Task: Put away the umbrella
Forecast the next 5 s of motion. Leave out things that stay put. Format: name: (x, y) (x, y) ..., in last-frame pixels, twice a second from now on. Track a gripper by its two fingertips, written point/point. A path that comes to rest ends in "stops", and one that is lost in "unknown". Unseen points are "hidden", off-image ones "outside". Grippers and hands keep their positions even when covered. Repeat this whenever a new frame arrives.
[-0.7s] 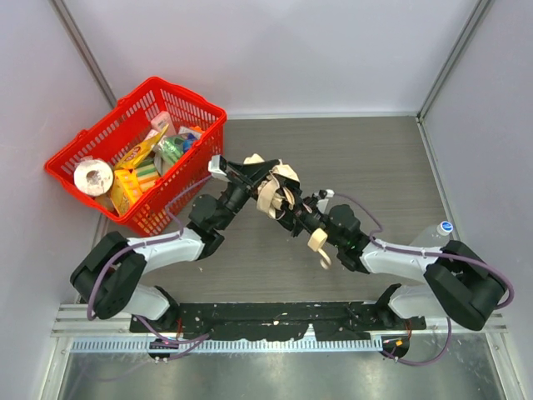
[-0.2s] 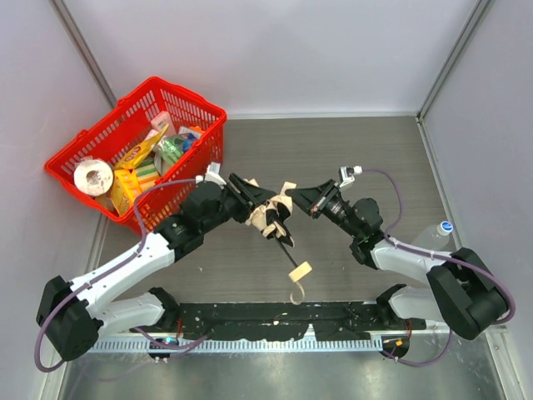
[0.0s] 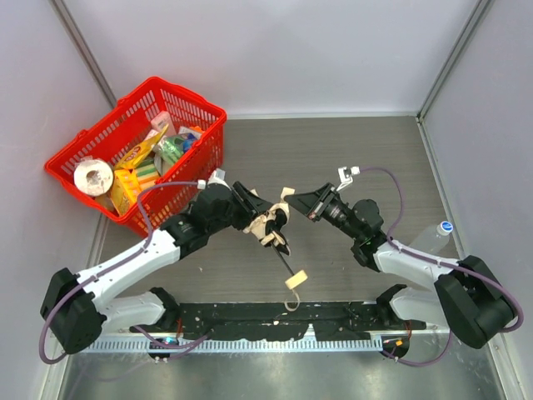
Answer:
beige and black folding umbrella: (270, 227) (269, 244) (265, 256) (260, 261) (257, 263) (256, 262) (258, 248) (261, 214) (260, 200) (261, 203) (262, 207)
robot's left gripper: (264, 215)/(272, 206) (263, 230)/(273, 222) (257, 247)/(269, 240) (252, 249)/(264, 242) (249, 247)/(261, 242) (243, 248)/(256, 244) (252, 235)/(265, 231) (258, 188)/(271, 188) (265, 174)/(277, 181) (266, 216)/(276, 223) (271, 177)/(279, 184)
robot's right gripper: (287, 195)/(287, 195) (282, 217)/(283, 217) (268, 243)/(268, 243) (259, 251)/(259, 250) (256, 256)/(256, 255) (245, 267)/(248, 260) (256, 272)/(262, 259) (282, 220)/(294, 213) (286, 219)/(302, 211) (293, 232)/(308, 226) (280, 250)/(291, 234)

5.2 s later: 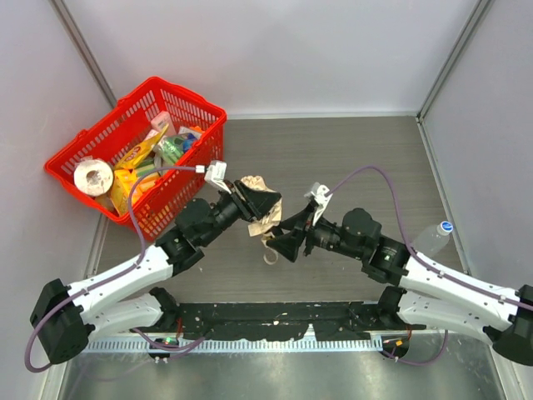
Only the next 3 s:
beige and black folding umbrella: (262, 209) (256, 219) (263, 223) (284, 203) (299, 195) (315, 188) (325, 183)
robot's left gripper: (271, 191)/(279, 192) (259, 204)/(269, 201) (233, 199)/(252, 190) (210, 198)/(231, 190) (217, 201)/(238, 195) (217, 201)/(239, 198) (222, 202)/(245, 199)
robot's right gripper: (268, 241)/(280, 223) (255, 228)/(258, 225) (264, 236)/(267, 234) (286, 214)/(289, 215) (342, 184)/(349, 184) (323, 192)/(336, 186) (304, 179)/(328, 173)

